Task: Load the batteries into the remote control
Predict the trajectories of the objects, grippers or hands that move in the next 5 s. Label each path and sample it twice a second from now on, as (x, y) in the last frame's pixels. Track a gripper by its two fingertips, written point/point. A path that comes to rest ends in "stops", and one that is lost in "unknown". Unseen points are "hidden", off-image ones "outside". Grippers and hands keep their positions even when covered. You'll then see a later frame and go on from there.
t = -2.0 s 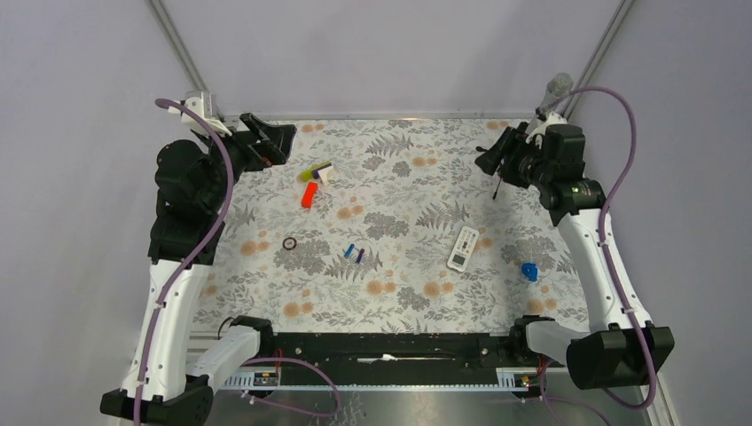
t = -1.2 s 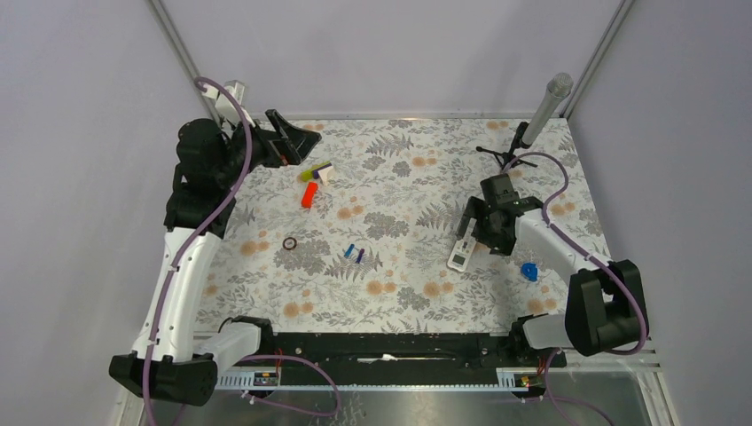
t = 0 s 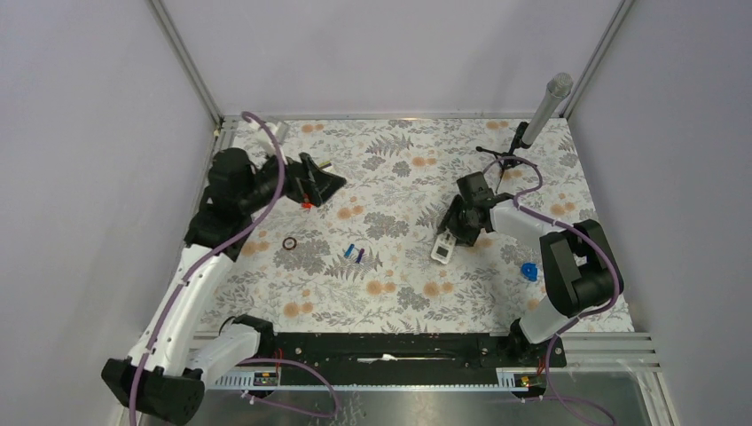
white remote control: (445, 242) (401, 204) (392, 200) (382, 200) (368, 185) (371, 175) (379, 176) (384, 162) (397, 139) (389, 132) (382, 137)
grey battery cover: hidden hidden hidden hidden hidden hidden hidden (397, 157) (414, 135) (408, 127) (402, 129)
robot's left gripper: (320, 170)/(345, 178) (367, 209)/(390, 208) (377, 208)/(391, 205) (380, 211)/(385, 210) (357, 189)/(362, 194) (355, 180)/(358, 186) (359, 180)/(362, 187) (347, 149)/(379, 172) (344, 149)/(361, 135) (371, 148)/(367, 126) (376, 142)/(374, 132)
robot's right gripper: (439, 233)/(454, 242) (394, 193)/(404, 203) (385, 189)/(394, 200) (377, 186)/(391, 202) (383, 167)/(399, 190) (380, 162)/(391, 181) (381, 170)/(384, 176) (395, 152)/(398, 157) (413, 134)/(415, 138) (406, 127)/(406, 130) (402, 129)/(402, 132)

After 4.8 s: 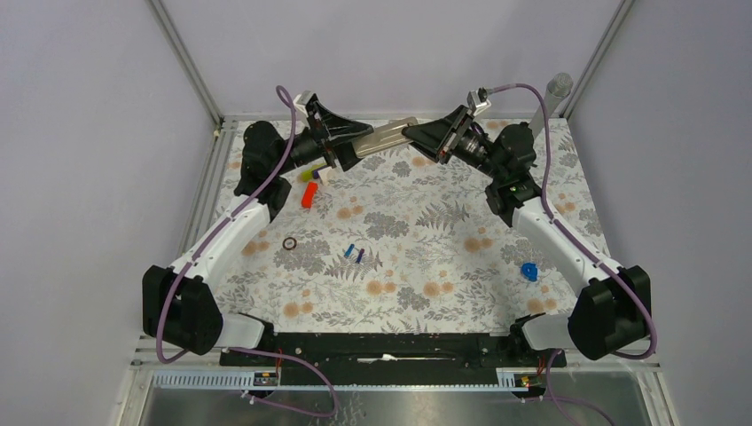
white remote control: (383, 136) (381, 138) (372, 166) (377, 202) (384, 235) (384, 242) stops
grey battery cover: (403, 129) (402, 129) (390, 163) (392, 203) (396, 239) (395, 245) stops
robot's left gripper: (377, 143)/(372, 127) (376, 143)/(376, 137) (362, 163)/(365, 161) (378, 224)/(381, 222) (377, 240)/(381, 238) (378, 241)/(382, 238) (377, 239)/(381, 237) stops
robot's right gripper: (403, 130)/(403, 133) (401, 130)/(401, 136) (413, 149)/(424, 156) (401, 200)/(408, 202) (402, 232)/(410, 236) (394, 235)/(405, 240) (394, 236)/(405, 241) (396, 237)/(403, 241) (395, 236)/(401, 240) (394, 237)/(399, 240) (390, 235)/(394, 238)

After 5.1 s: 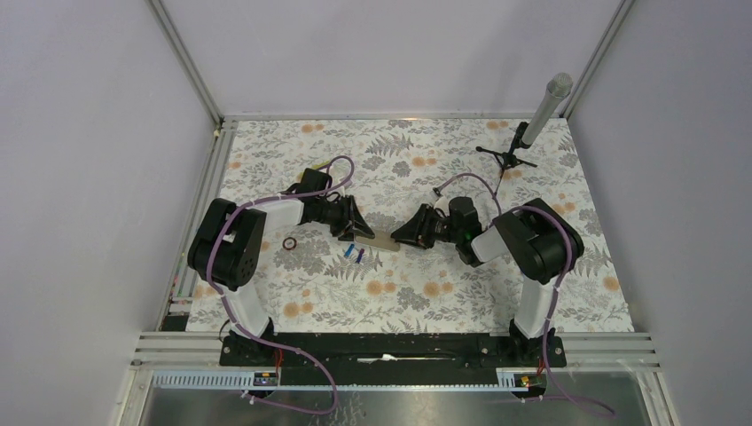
white remote control: (378, 240) (376, 239) (376, 239) (377, 238) (374, 240) (377, 246) (384, 247) (378, 221) (367, 186) (365, 181) (362, 177)
grey battery cover: (390, 244) (389, 242) (391, 239) (409, 224) (418, 217) hidden hidden (418, 217) stops
robot's left gripper: (371, 241)/(375, 237) (369, 240)/(374, 237) (368, 239)/(373, 236) (371, 237)/(377, 235) (364, 240)/(369, 240) (370, 241)/(374, 244) (375, 237)/(377, 240) (366, 201)/(373, 213) (369, 154)/(373, 153) stops
robot's right gripper: (390, 235)/(393, 238) (389, 233)/(392, 237) (391, 230)/(394, 233) (409, 213)/(416, 216) (403, 224)/(421, 225) (386, 242)/(399, 230) (385, 249)/(388, 242) (381, 233)/(381, 231) (367, 191)/(367, 191) (364, 184)/(364, 183) (362, 183)/(361, 183)

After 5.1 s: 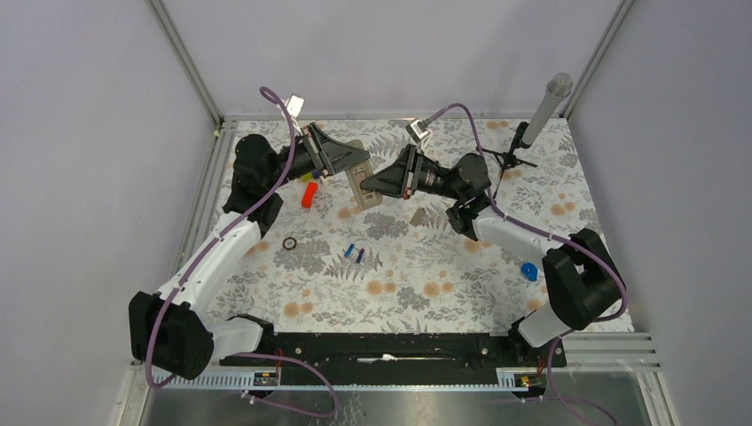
white remote control: (362, 177) (341, 177) (319, 183) (301, 189) (291, 192) (290, 192) (288, 193) (297, 202) (326, 205) (335, 197) (338, 194)
blue battery: (349, 251) (349, 251) (349, 251) (349, 251) (349, 251) (349, 250) (349, 248) (378, 238) (414, 259) (423, 265) (423, 266)
robot's left gripper: (368, 154)/(370, 153) (344, 156)/(348, 155) (298, 168)/(305, 166) (290, 167)/(297, 165) (282, 166)/(289, 164) (280, 167)/(287, 164) (276, 166)/(284, 164) (290, 175)/(297, 173) (338, 187)/(342, 189) (344, 178)/(347, 181) (342, 173)/(346, 176)
robot's right gripper: (361, 183)/(360, 183) (362, 182)/(372, 187) (359, 228)/(375, 231) (352, 240)/(368, 242) (351, 245)/(357, 246) (347, 246)/(352, 247) (350, 244)/(351, 245) (373, 227)/(374, 227) (424, 260)/(426, 260) stops

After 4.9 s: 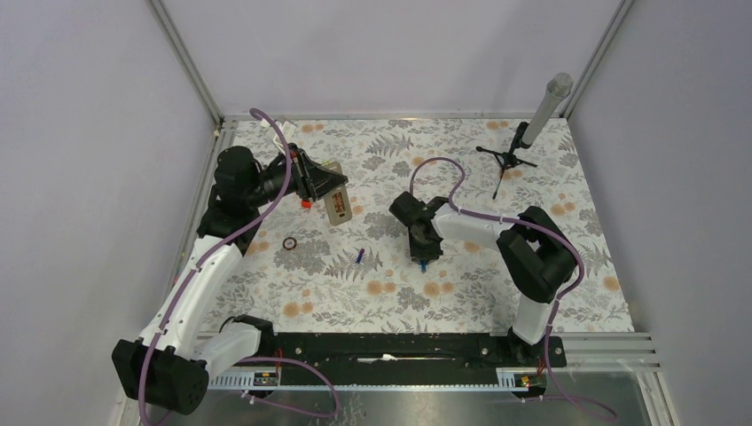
white remote control: (336, 193) (349, 197) (362, 197) (368, 192) (369, 192) (369, 194) (369, 194) (368, 194) (366, 194) (363, 189) (363, 184)
blue battery: (423, 266) hidden (383, 182) (375, 186) (372, 190) (373, 195) (373, 199) (372, 197) (371, 195) (368, 189) (368, 184)
robot's left gripper: (343, 174)/(346, 176) (348, 176)/(352, 177) (369, 181)/(373, 179) (373, 170)/(376, 167) (374, 177)/(377, 173) (373, 177)/(377, 173) (373, 177)/(376, 173) (371, 179)/(375, 175) (371, 177)/(374, 173) (369, 176)/(373, 173) (368, 161)/(371, 159)
robot's right gripper: (421, 262)/(427, 261) (420, 240)/(422, 240) (385, 175)/(387, 174) (371, 176)/(372, 175) (369, 180)/(371, 179) (368, 185)/(371, 184) (368, 191)/(371, 189) (371, 190)/(375, 188) (370, 192)/(375, 190) (363, 188)/(385, 181) (367, 169)/(388, 182)

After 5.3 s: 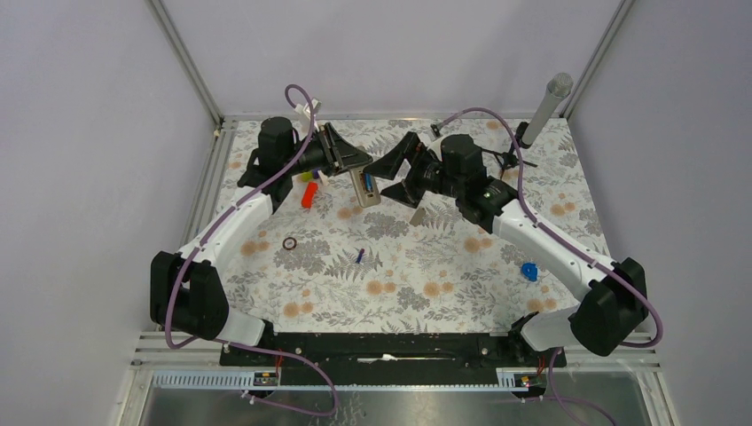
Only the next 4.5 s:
robot's right gripper: (365, 169)/(381, 189) (365, 166)/(376, 193) (365, 161)/(371, 191) (365, 162)/(369, 190) (365, 166)/(367, 186) (363, 169)/(366, 188) stops

